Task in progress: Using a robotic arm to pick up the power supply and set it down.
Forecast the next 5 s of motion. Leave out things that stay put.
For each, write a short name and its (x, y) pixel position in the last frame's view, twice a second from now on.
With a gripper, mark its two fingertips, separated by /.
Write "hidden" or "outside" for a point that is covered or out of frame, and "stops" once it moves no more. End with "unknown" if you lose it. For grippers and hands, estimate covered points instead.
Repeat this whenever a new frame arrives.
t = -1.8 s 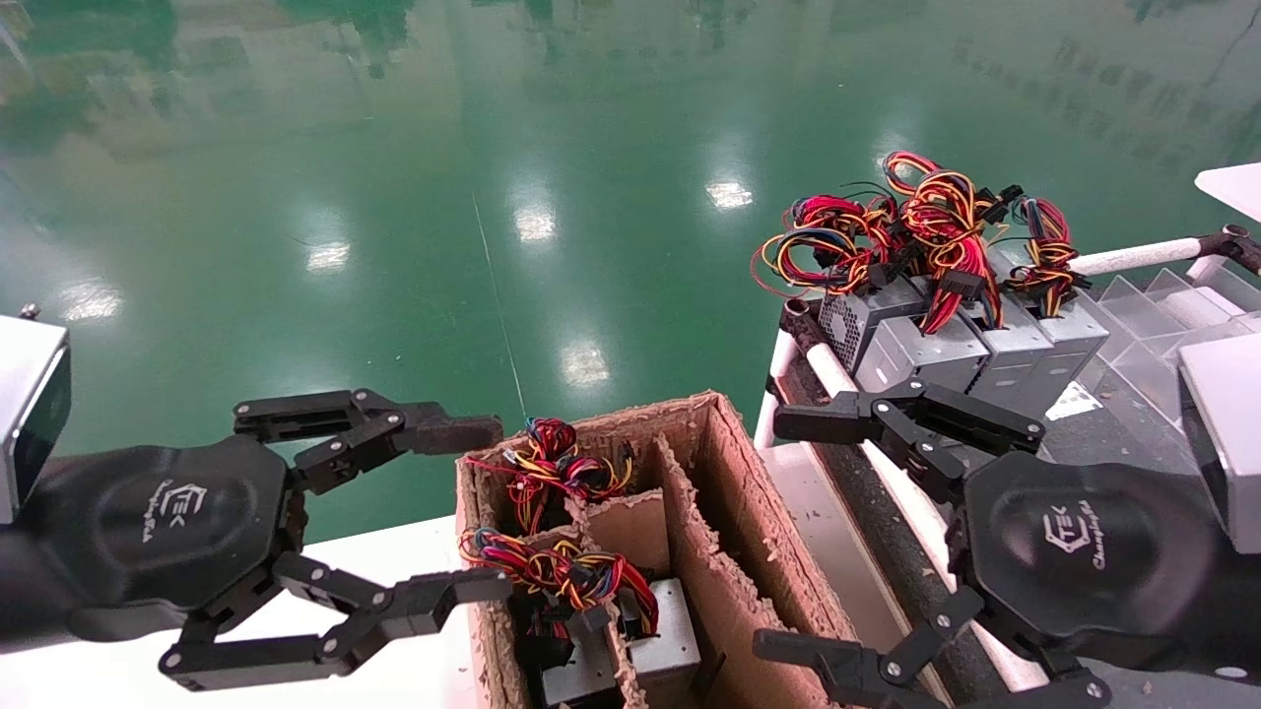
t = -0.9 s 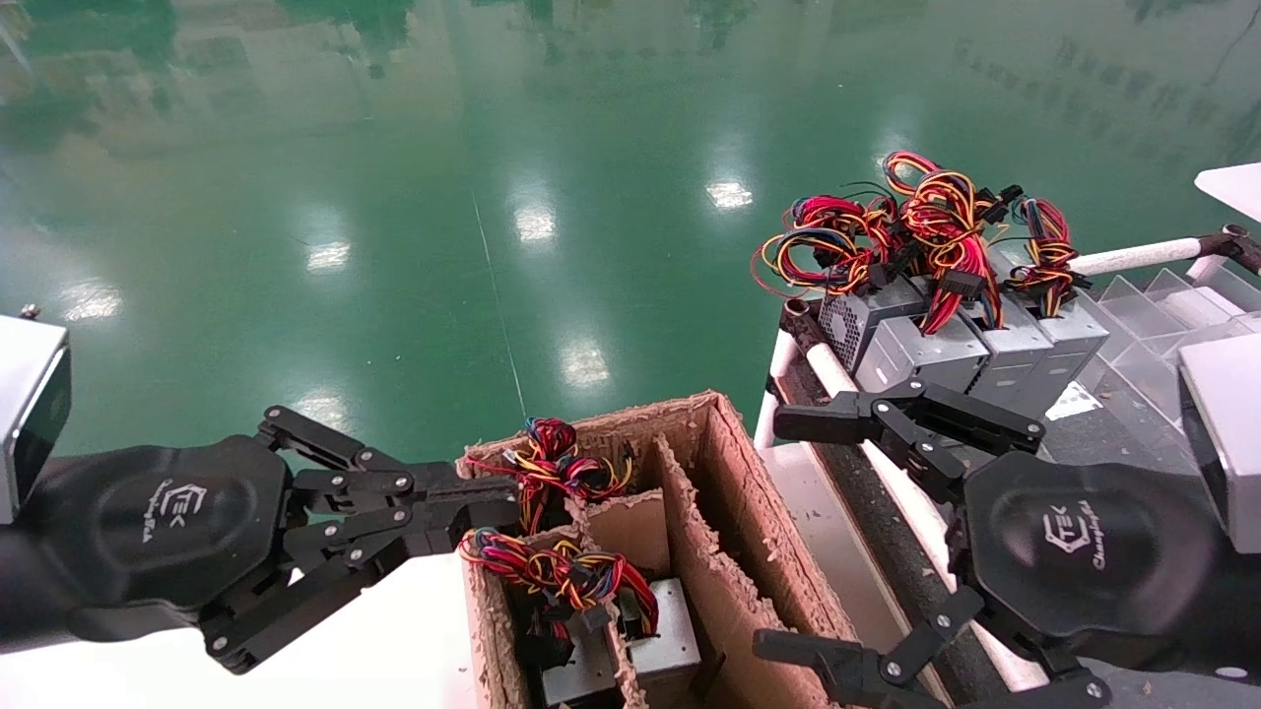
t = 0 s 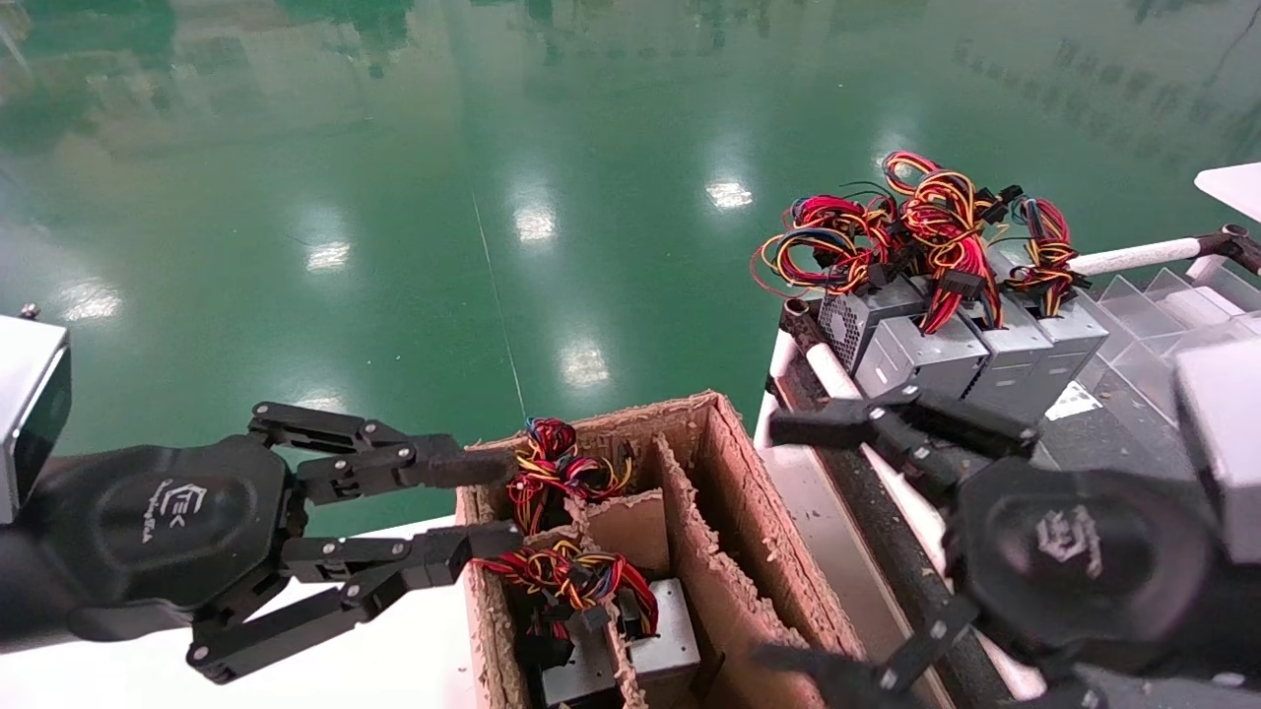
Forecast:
grey power supply with coloured cables: (648, 628) (648, 628) (648, 628) (648, 628) (648, 628) (642, 630) (646, 630) (648, 627) (661, 568) (678, 496) (752, 379)
robot's left gripper: (519, 524)/(518, 480) (507, 567)/(507, 445) (484, 610)/(488, 417) (476, 623)/(481, 409) stops
robot's right gripper: (742, 631)/(759, 469) (695, 628)/(722, 499) (640, 632)/(670, 529) (638, 621)/(662, 525) (625, 623)/(646, 527) (614, 624)/(631, 538) (612, 604)/(623, 549) (609, 577)/(613, 560) (616, 526)/(619, 516) (664, 395)/(669, 385) (784, 240)/(791, 230)

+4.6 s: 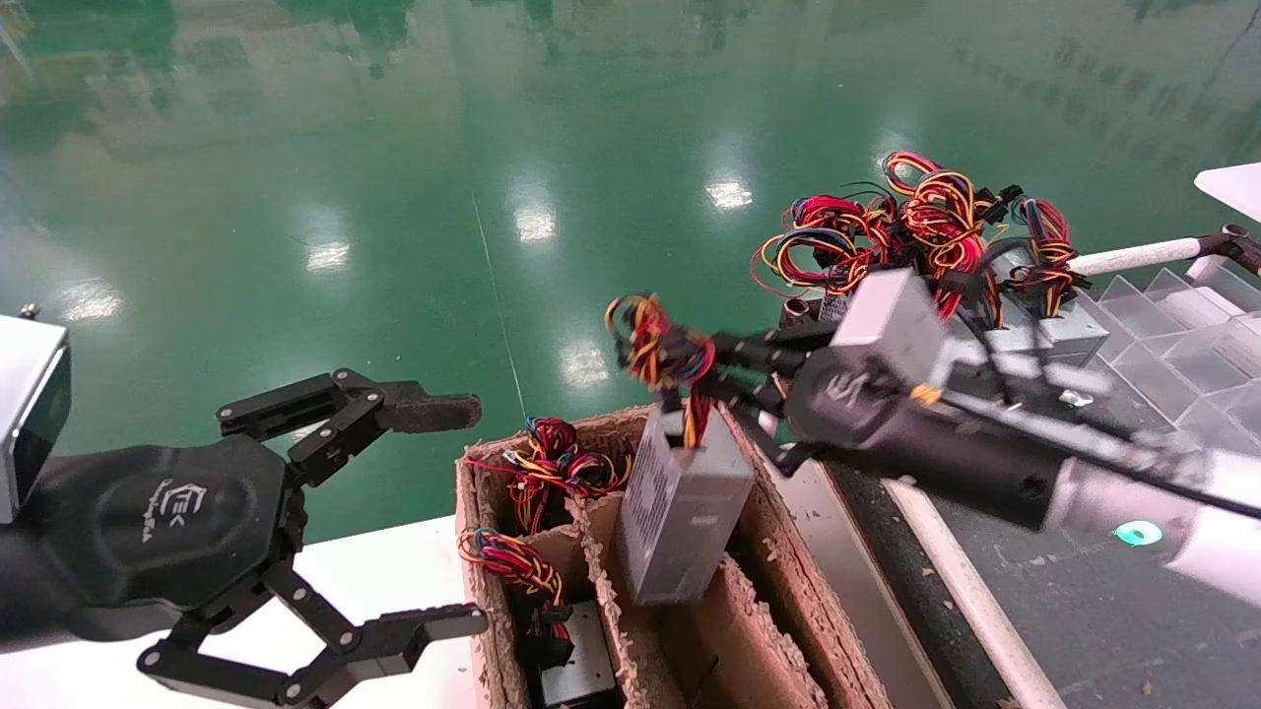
grey power supply with coloured cables: (680, 486) (771, 375) (915, 350) (1014, 372) (1023, 437) (979, 435) (953, 420) (952, 421) (947, 428) (940, 432) (938, 433)
robot's right gripper: (674, 374)/(679, 364) (807, 225)/(814, 215) (959, 211)/(967, 202) (1065, 250)/(1073, 242) (1058, 325)/(1065, 317) (983, 343)/(989, 335) (947, 338)/(953, 330) (937, 340)/(945, 331) (937, 357)/(957, 333) (943, 379)/(982, 329) (952, 347)/(1006, 293)

